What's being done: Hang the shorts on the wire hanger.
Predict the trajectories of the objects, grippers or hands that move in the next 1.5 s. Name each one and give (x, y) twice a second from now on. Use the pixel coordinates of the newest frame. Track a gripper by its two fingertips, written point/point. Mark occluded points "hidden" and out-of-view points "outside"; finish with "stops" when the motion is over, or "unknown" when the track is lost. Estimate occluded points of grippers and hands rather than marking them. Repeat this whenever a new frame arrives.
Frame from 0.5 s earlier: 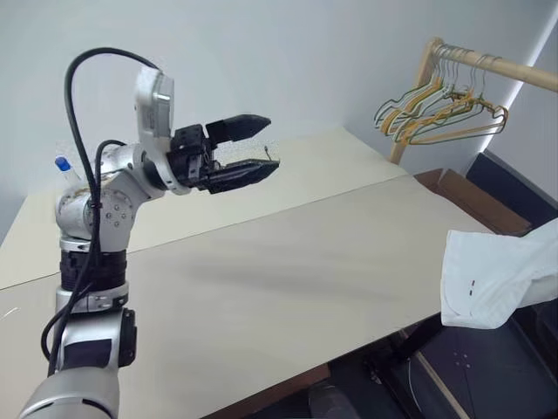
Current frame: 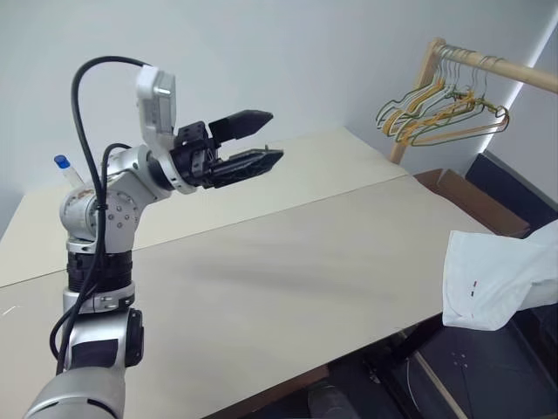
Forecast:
white shorts: (500, 276) (507, 279) (511, 291) (509, 293)
left gripper: (273, 115)/(283, 153) (273, 113)/(283, 150) (273, 113)/(283, 151) (248, 143)/(268, 182)

